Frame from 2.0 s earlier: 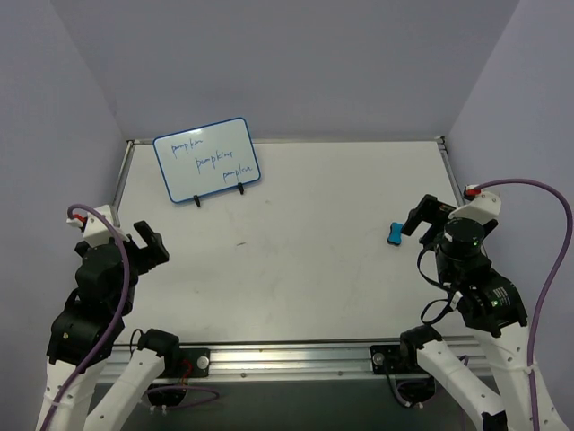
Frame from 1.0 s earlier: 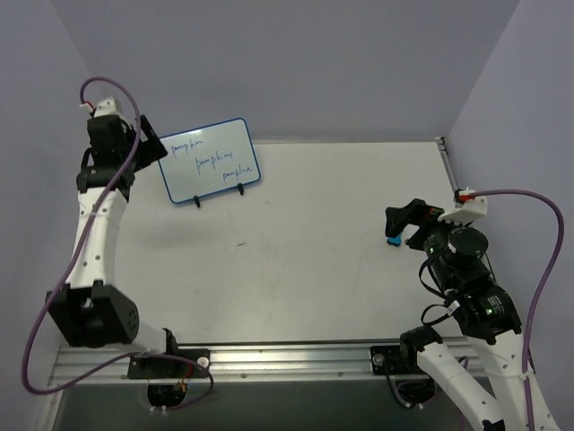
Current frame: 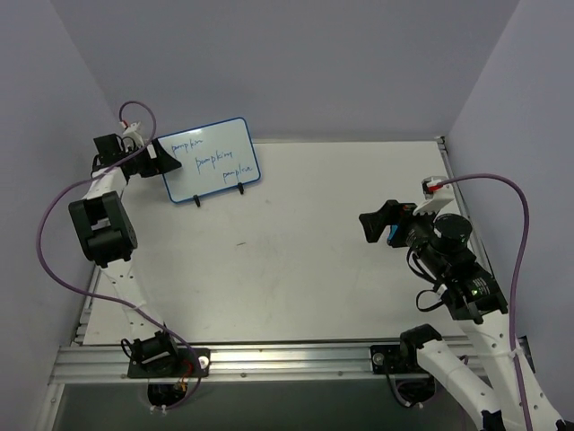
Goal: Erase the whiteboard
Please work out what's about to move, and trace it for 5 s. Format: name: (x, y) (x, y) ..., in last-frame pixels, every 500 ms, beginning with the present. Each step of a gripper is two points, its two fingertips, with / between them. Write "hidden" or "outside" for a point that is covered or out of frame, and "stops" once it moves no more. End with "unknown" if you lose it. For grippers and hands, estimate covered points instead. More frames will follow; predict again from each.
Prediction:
blue-framed whiteboard: (207, 160) (208, 159) (208, 159) (209, 159) (207, 156) (193, 148) (195, 139) (215, 81) (246, 147) (253, 227) (260, 236)
wire easel stand: (213, 175) (214, 175) (214, 174) (215, 174) (213, 172) (206, 167) stops
robot's left gripper: (163, 167)/(180, 164) (175, 172)/(184, 170) (177, 171)/(181, 169) (181, 166)/(182, 166) (180, 165)/(180, 165) (165, 162)/(165, 161) (169, 153)/(169, 153) (180, 100)/(180, 100) (224, 159)/(224, 159) (230, 237)/(231, 237) (237, 242)/(238, 243)
robot's right gripper: (361, 215)/(394, 214) (356, 212)/(388, 210) (352, 212)/(384, 209) (349, 210)/(381, 206) (349, 210)/(381, 206) (349, 209)/(381, 205) (349, 209)/(381, 204) (348, 207)/(381, 208) (382, 200)/(419, 209) (385, 209)/(419, 219) (394, 226)/(420, 235)

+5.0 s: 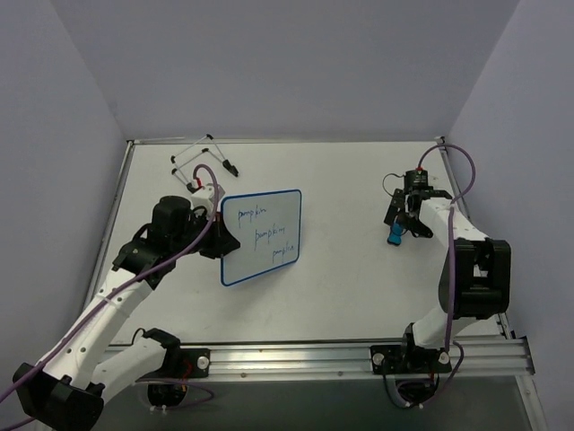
blue-framed whiteboard: (261, 236) (264, 237) (264, 237) (265, 237) (268, 238) (270, 240) stops
blue eraser: (395, 233) (395, 233) (394, 234) (393, 235) (393, 234) (392, 235) (373, 226) (310, 226) (249, 240) (256, 226) (268, 210)
robot's left gripper: (237, 243)/(238, 243) (239, 244)/(240, 244) (239, 244)/(240, 244) (241, 244)/(242, 244) (243, 245)/(244, 246) (244, 246)/(245, 246) (245, 246)/(246, 247) stops
robot's right gripper: (394, 226)/(420, 234) (391, 227)/(407, 232) (393, 229)/(404, 232) (388, 232)/(400, 235) (390, 231)/(401, 235) (392, 233)/(399, 235) (386, 221)/(393, 222) (293, 218)/(300, 217) (245, 239)/(252, 236) (255, 223)/(262, 221) (267, 206)/(274, 205)

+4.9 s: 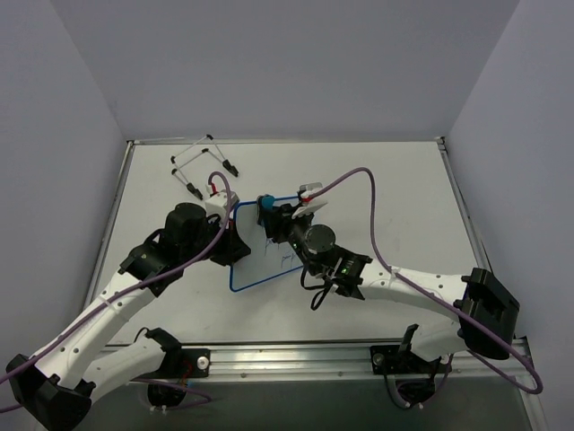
blue-framed whiteboard: (272, 242) (272, 242) (268, 240) (268, 239) (264, 237) (258, 233) (260, 232) (262, 230) (259, 228) (261, 228) (269, 227)
blue eraser: (266, 210) (280, 207) (256, 213) (272, 211) (263, 218) (243, 223) (266, 206) (288, 190) (271, 203) (266, 213) (292, 217)
robot's right gripper: (264, 207)/(272, 206) (286, 204)/(293, 203) (245, 213)/(252, 211) (280, 208)/(287, 207) (255, 222)/(262, 220) (238, 222)/(245, 220) (259, 196)/(265, 195) (291, 187)/(296, 187) (266, 203)/(272, 202) (259, 210)/(265, 208) (296, 215)/(301, 214)

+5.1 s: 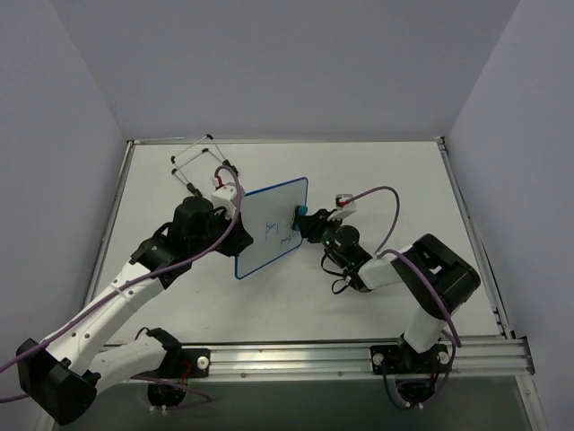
blue-framed whiteboard: (272, 227) (266, 221) (267, 218) (269, 219) (270, 221) (273, 225) (277, 233) (278, 236) (278, 237) (277, 236) (273, 230)
blue eraser: (300, 218) (270, 229) (267, 219) (290, 199) (274, 205) (252, 217) (254, 231) (258, 236) (260, 247) (258, 262) (264, 260)
robot's left gripper: (252, 240)/(253, 240) (246, 235)/(247, 235) (249, 231)/(250, 231) (252, 235)/(253, 235) (251, 237)/(251, 237) (251, 240)/(252, 241) (253, 252)/(254, 252) (253, 254)/(254, 254) (253, 256)/(253, 256) (251, 256)/(252, 256) (248, 249)/(249, 249)
robot's right gripper: (297, 217)/(302, 217) (258, 231)/(264, 229) (265, 215)/(270, 213) (292, 193)/(298, 192) (253, 211)/(258, 208) (247, 217)/(253, 214) (253, 231)/(258, 229) (256, 237)/(261, 235) (259, 246)/(265, 245) (256, 263)/(261, 261) (263, 258)/(269, 257)

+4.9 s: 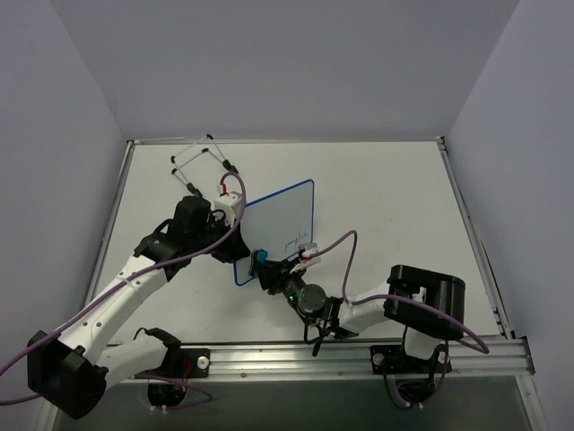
blue-framed whiteboard: (274, 232) (271, 225) (271, 225) (270, 225) (268, 223) (267, 222) (269, 222) (270, 223) (271, 225) (276, 233) (280, 239)
blue eraser: (258, 263) (281, 250) (295, 232) (304, 221) (300, 228) (292, 237) (296, 232) (305, 225) (290, 213) (272, 197) (283, 210)
robot's right gripper: (257, 261)/(263, 260) (279, 247)/(285, 246) (293, 229)/(299, 228) (305, 216)/(310, 216) (297, 229)/(302, 229) (287, 238)/(292, 237) (298, 229)/(303, 228) (305, 220)/(310, 220) (288, 211)/(293, 210) (269, 194)/(274, 193) (287, 210)/(292, 210)

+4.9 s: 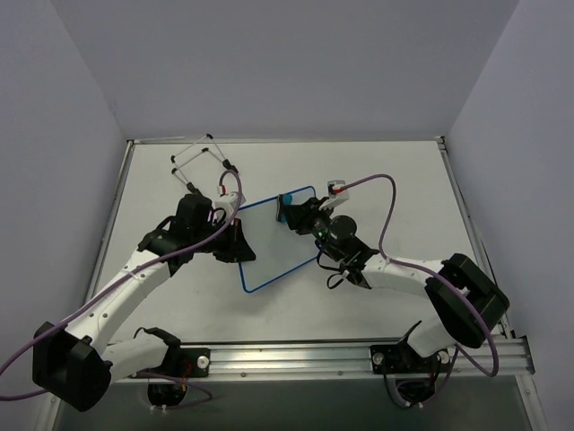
blue eraser: (284, 207) (280, 221) (283, 227) (316, 226) (299, 232) (268, 231) (303, 198) (339, 203) (356, 219) (357, 231) (358, 232)
robot's right gripper: (283, 206)/(288, 206) (284, 223)/(289, 223) (284, 224)/(290, 223) (321, 223)/(325, 224) (292, 230)/(297, 230) (268, 230)/(273, 229) (297, 197)/(303, 197) (352, 201)/(359, 202) (354, 218)/(361, 219) (353, 227)/(362, 228) (347, 225)/(370, 228)

